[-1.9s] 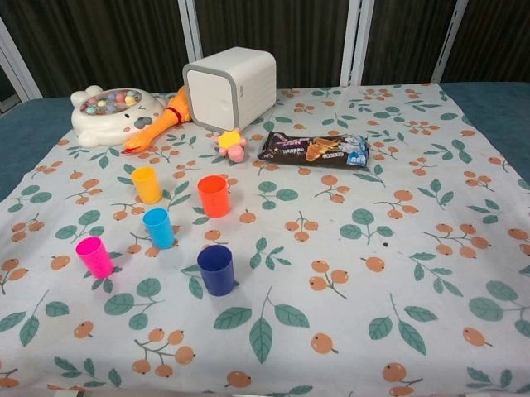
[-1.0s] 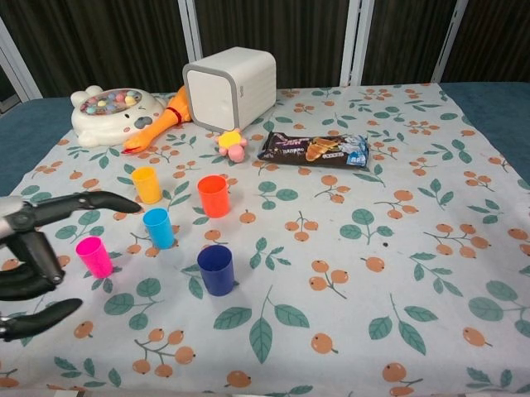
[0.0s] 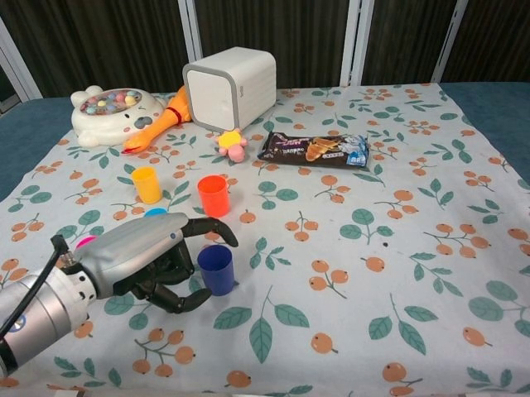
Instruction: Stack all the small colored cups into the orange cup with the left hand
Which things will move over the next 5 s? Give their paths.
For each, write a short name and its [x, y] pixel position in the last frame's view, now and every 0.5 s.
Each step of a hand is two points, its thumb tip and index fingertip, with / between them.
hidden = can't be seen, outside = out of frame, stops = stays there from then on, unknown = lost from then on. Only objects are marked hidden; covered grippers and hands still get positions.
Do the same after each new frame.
dark blue cup: [216, 270] [214, 268] [192, 187] [195, 146] [206, 165] [207, 175] [214, 194] stops
yellow cup: [147, 184] [147, 184] [147, 184] [147, 184] [147, 184] [147, 184] [147, 184] [147, 184] [147, 184] [147, 183] [164, 156]
left robot hand: [210, 292]/[235, 245] [210, 284]/[228, 252] [191, 199]/[201, 169] [195, 155]/[200, 126] [207, 174]/[213, 146] [206, 187]/[213, 158] [175, 175]/[184, 116] [134, 189]/[143, 165] [140, 190]/[147, 167] [146, 188]/[152, 166] [166, 161]/[170, 137]

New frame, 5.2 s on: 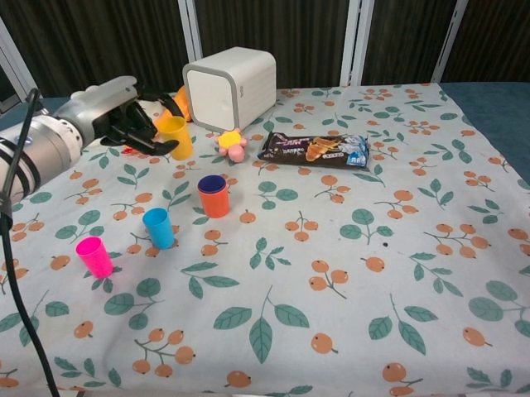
yellow cup: [176, 138] [206, 156] [215, 170] [214, 172] [222, 194] stops
light blue cup: [159, 228] [159, 228] [159, 228] [159, 228] [159, 228] [159, 228] [159, 228] [159, 220] [183, 175] [211, 150] [219, 164]
left robot hand: [177, 143]/[181, 118] [208, 163]/[213, 137] [217, 177]/[222, 151] [210, 178]/[219, 154] [202, 182]/[216, 122] [161, 230]/[183, 189] [155, 236]/[170, 212] [156, 227]/[168, 205] [182, 181]/[192, 160] [211, 155]/[219, 134] [220, 170]/[227, 149]

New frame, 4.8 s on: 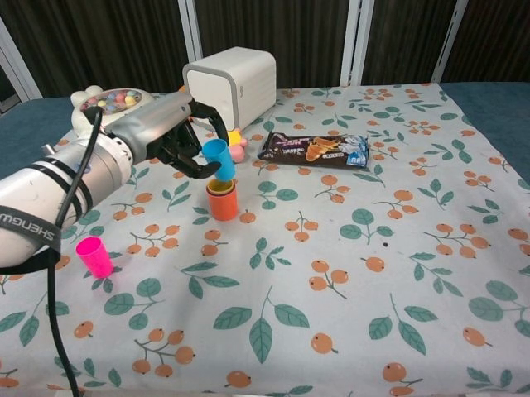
light blue cup: [219, 160] [219, 170] [217, 180] [221, 194] stops
pink cup: [94, 257] [94, 257] [94, 257] [94, 257] [94, 257] [94, 257] [95, 257] [105, 244] [152, 180] [191, 149] [211, 165]
left robot hand: [219, 165]/[227, 144] [219, 176]/[227, 155] [211, 182]/[221, 151] [169, 193]/[190, 122] [91, 258]/[123, 193] [89, 272]/[112, 237] [87, 267]/[106, 241] [99, 254]/[114, 231] [149, 187]/[158, 163] [190, 155]/[196, 131] [210, 171]/[216, 148]

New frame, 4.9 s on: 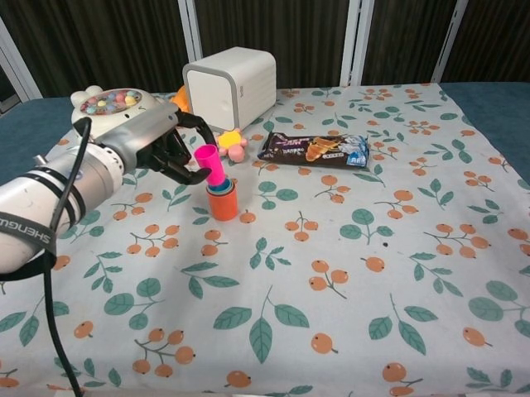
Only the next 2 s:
pink cup: [210, 165] [213, 167] [216, 173] [219, 185] [222, 192]
left robot hand: [210, 170]/[215, 148] [213, 173]/[218, 150] [215, 178]/[222, 151] [188, 184]/[204, 136] [150, 187]/[173, 112]

